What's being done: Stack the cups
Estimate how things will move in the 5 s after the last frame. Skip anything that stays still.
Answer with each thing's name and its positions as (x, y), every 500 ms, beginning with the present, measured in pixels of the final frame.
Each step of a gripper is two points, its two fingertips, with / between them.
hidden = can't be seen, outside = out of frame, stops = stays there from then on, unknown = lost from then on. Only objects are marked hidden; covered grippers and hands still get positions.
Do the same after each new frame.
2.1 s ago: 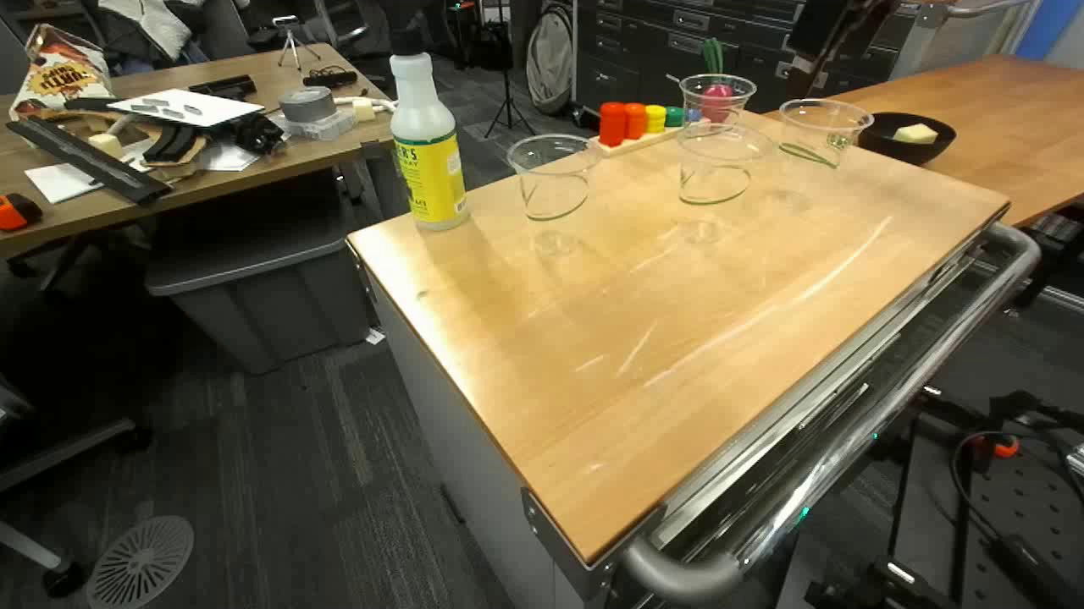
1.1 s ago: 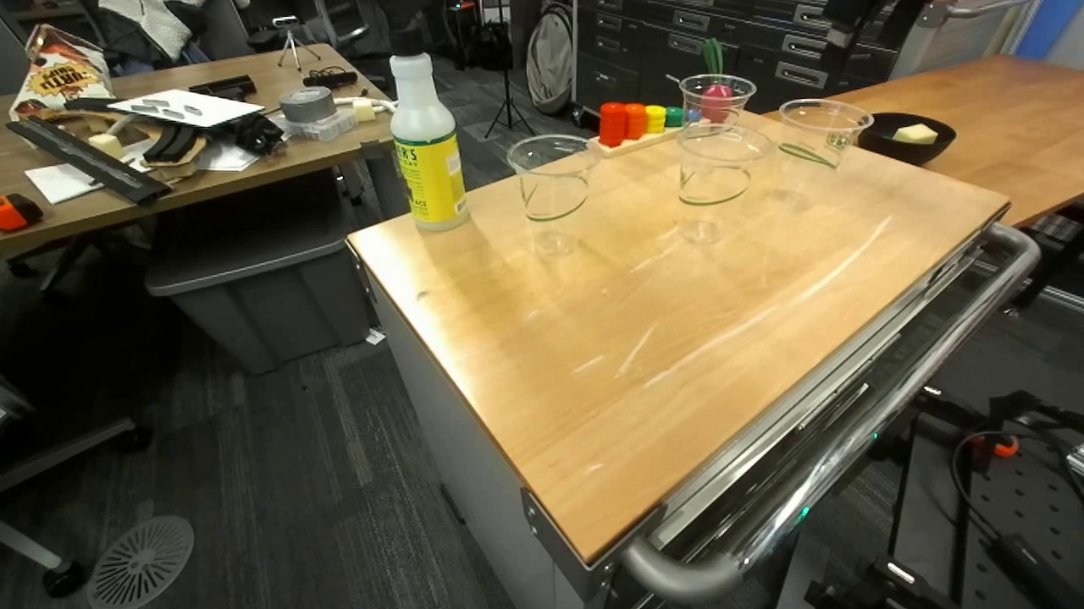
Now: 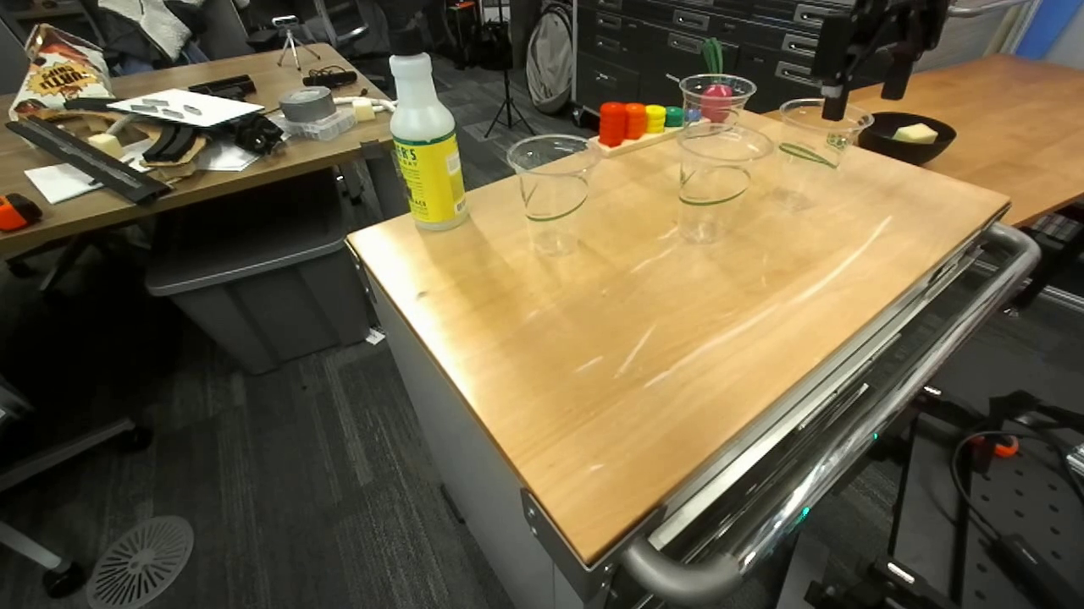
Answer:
clear plastic cup: (811, 151) (811, 151) (805, 150) (817, 146) (833, 79) (784, 16) (731, 11) (719, 25) (728, 37) (732, 54) (719, 85)
gripper: (888, 101)/(834, 121) (868, 130)/(837, 136) (838, 134)/(834, 134) (847, 140)/(843, 140) (879, 72)/(876, 72) outside outside outside outside (767, 16)/(764, 15) (758, 40)/(752, 39)

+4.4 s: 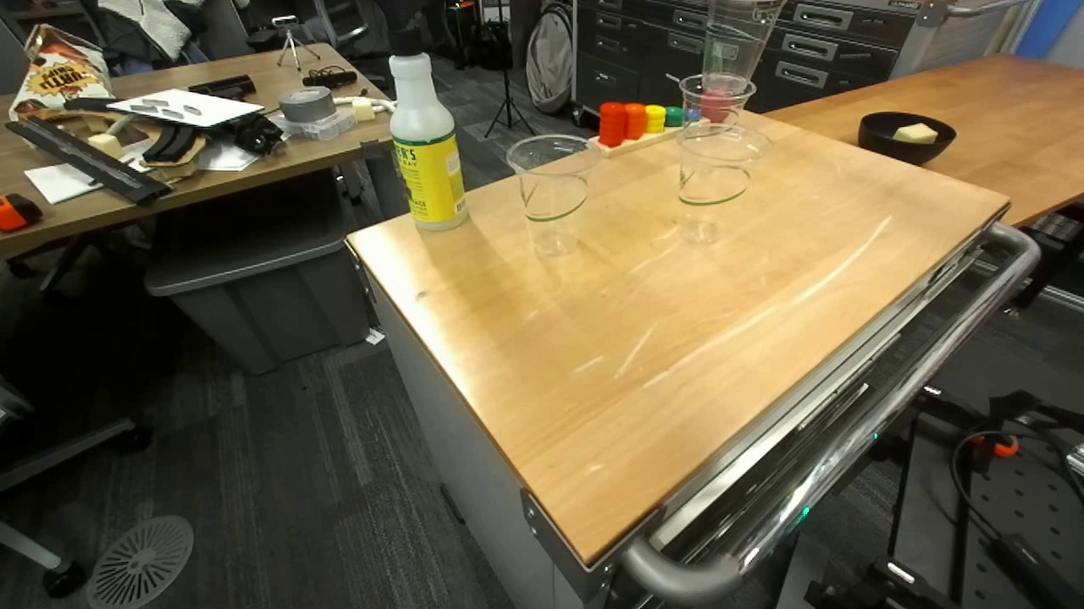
clear plastic cup: (735, 47) (722, 79) (708, 111) (710, 116) (715, 117) (715, 117) (715, 117) (715, 117) (716, 112) (735, 37) (744, 42)
clear plastic cup: (711, 122) (708, 121) (705, 120) (709, 121) (713, 122) (713, 122) (713, 122) (713, 122) (715, 117) (734, 44) (742, 50)
gripper: (770, 12)/(768, 12) (758, 36)/(754, 35) (770, 45)/(743, 40) (782, 45)/(739, 39) (772, 58)/(728, 55) (768, 79)/(725, 78) (760, 90)/(738, 90) (748, 92)/(744, 92) (750, 86)/(746, 86) (779, 2)/(775, 1) outside

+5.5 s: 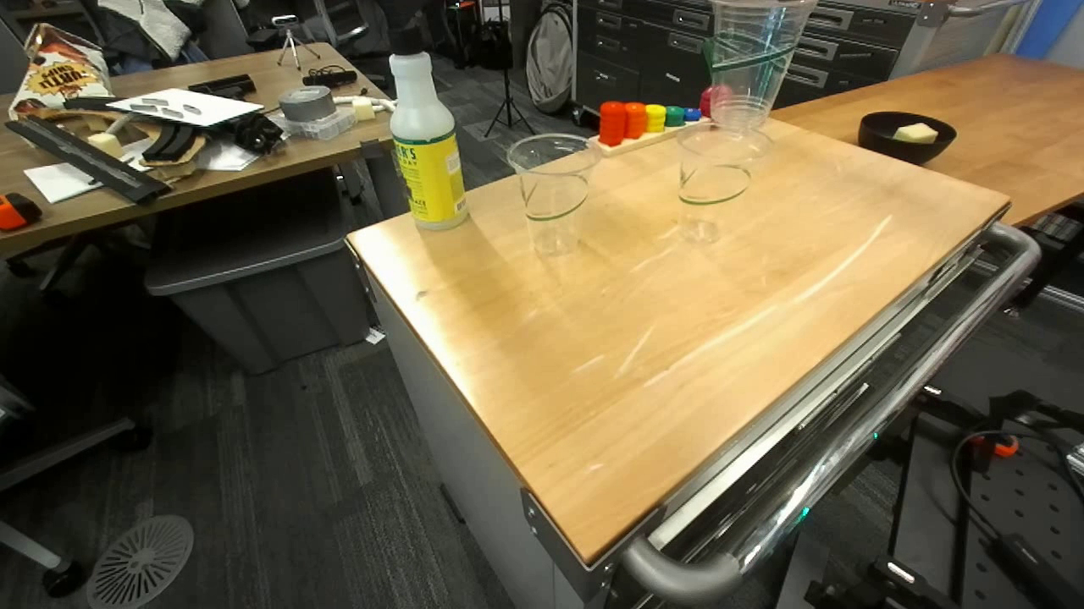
clear plastic cup: (752, 54) (742, 82) (735, 117) (722, 167) stops
clear plastic cup: (750, 63) (740, 90) (733, 125) (720, 174) stops
gripper: (796, 4)/(792, 3) (777, 45)/(774, 44) (772, 77)/(769, 76) (778, 77)/(756, 73) (761, 55)/(723, 63) (711, 23)/(671, 41) (676, 52)/(639, 68) (637, 101)/(604, 120) (612, 125)/(580, 147) (590, 153)/(575, 166) (586, 150)/(584, 151)

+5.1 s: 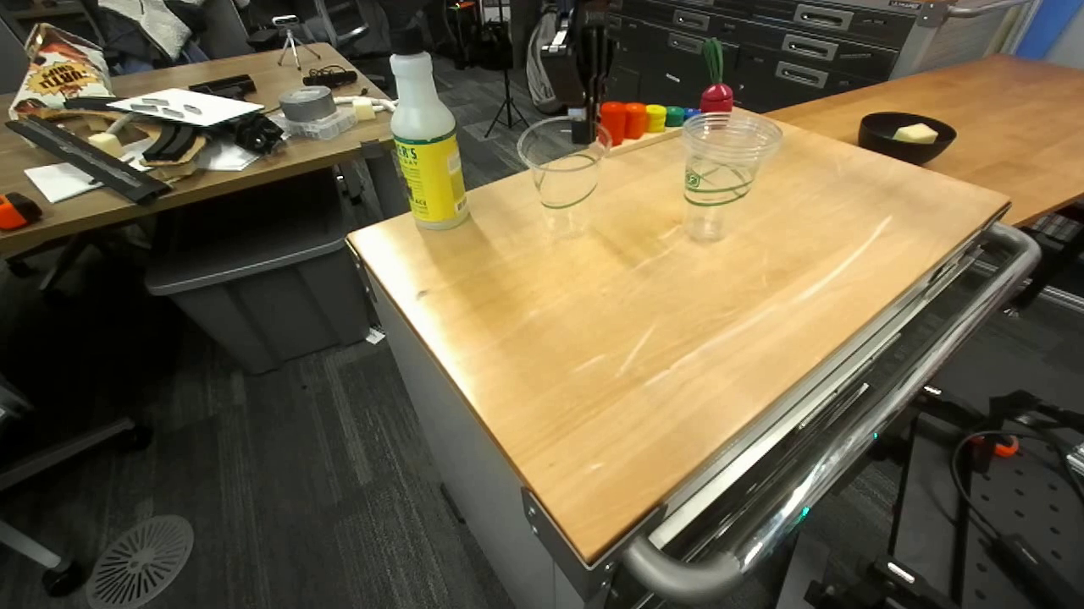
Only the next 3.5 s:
clear plastic cup: (564, 174) (629, 106) (694, 38) (739, 34) (750, 68) (728, 135) (718, 162) (718, 162)
gripper: (588, 145)/(585, 146) (630, 56)/(628, 56) outside outside (790, 41)/(787, 40) (786, 58)/(779, 56) (778, 78)/(747, 69) (826, 71)/(771, 69)

